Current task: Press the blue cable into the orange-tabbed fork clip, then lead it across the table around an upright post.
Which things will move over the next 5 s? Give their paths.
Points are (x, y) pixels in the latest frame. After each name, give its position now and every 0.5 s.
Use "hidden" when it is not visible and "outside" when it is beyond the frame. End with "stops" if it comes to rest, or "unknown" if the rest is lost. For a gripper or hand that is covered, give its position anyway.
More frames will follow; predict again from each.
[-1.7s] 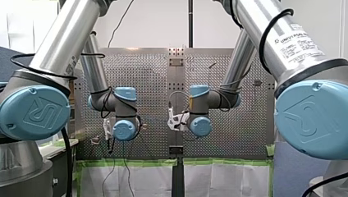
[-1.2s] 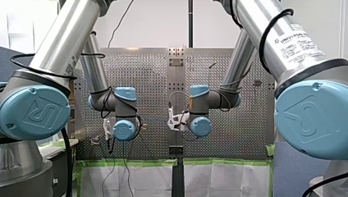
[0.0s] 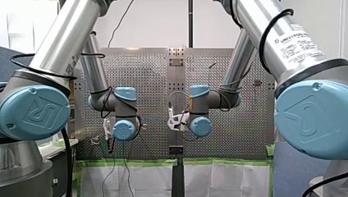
blue cable: (124, 155) (124, 155) (124, 155) (124, 155) (124, 156) (123, 157) (123, 157) (122, 158) (118, 155) stops
robot's left gripper: (137, 120) (137, 120) (137, 120) (137, 120) (137, 124) (137, 124) (137, 124) (136, 123) (127, 122) (123, 127) (122, 126)
robot's right gripper: (187, 116) (187, 116) (187, 116) (187, 116) (187, 116) (187, 117) (189, 135) (187, 132) (180, 107) (178, 116) (178, 123)

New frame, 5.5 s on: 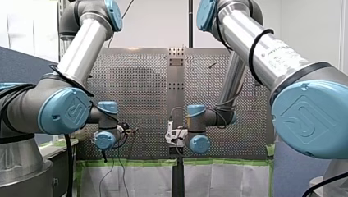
blue cable: (119, 158) (114, 161) (114, 163) (115, 162) (116, 161) (117, 160) (117, 159) (116, 157) stops
robot's left gripper: (126, 127) (119, 135) (121, 143) (123, 140) (122, 138) (123, 137) (124, 135) (124, 132) (123, 131) (120, 135) (120, 140)
robot's right gripper: (181, 132) (183, 139) (180, 143) (177, 134) (177, 134) (180, 137) (182, 137) (186, 132) (187, 128) stops

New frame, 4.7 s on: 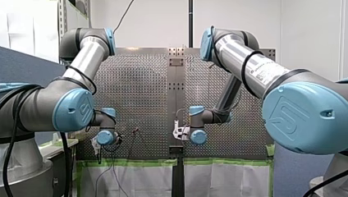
blue cable: (114, 157) (116, 156) (121, 156) (126, 156) stops
robot's left gripper: (119, 138) (121, 137) (125, 136) (127, 134) (129, 133) (129, 133) (129, 133) (132, 134) (139, 130) (146, 128) (143, 128)

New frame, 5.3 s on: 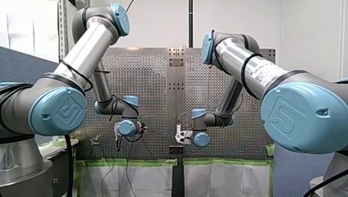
blue cable: (127, 156) (127, 156) (127, 156) (127, 156) (128, 156) (129, 154) (130, 151) (131, 146) (131, 141) (132, 137) (134, 133)
robot's left gripper: (142, 127) (145, 130) (145, 129) (144, 129) (144, 130) (144, 129) (148, 123) (150, 111) (153, 94) (154, 78) (156, 72)
robot's right gripper: (190, 134) (189, 134) (189, 134) (189, 134) (189, 134) (189, 135) (188, 124) (186, 112) (186, 96) (188, 80) (189, 63)

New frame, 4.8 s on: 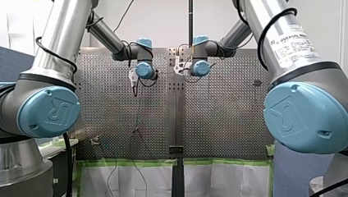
blue cable: (133, 134) (135, 130) (136, 127) (136, 126) (136, 124) (137, 123) (139, 123) (141, 122) (142, 122) (143, 122) (145, 122)
robot's left gripper: (155, 75) (158, 66) (162, 56) (168, 48) (173, 46) (182, 49) (190, 51) (195, 53) (198, 62) (198, 68) (199, 75)
robot's right gripper: (188, 70) (192, 51) (199, 47) (207, 46) (213, 47) (220, 48) (226, 50) (233, 51) (240, 54) (242, 61) (240, 71)

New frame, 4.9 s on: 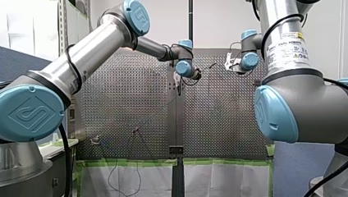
blue cable: (145, 122) (146, 121) (150, 119) (155, 117) (160, 115) (167, 111) (173, 108) (175, 107) stops
robot's left gripper: (199, 75) (199, 76) (198, 78) (196, 78) (196, 78) (195, 79) (195, 79) (195, 79) (195, 81) (191, 84) (192, 85)
robot's right gripper: (241, 69) (238, 77) (239, 88) (243, 106) (251, 118) (260, 131) (267, 141) (270, 145) (268, 145) stops

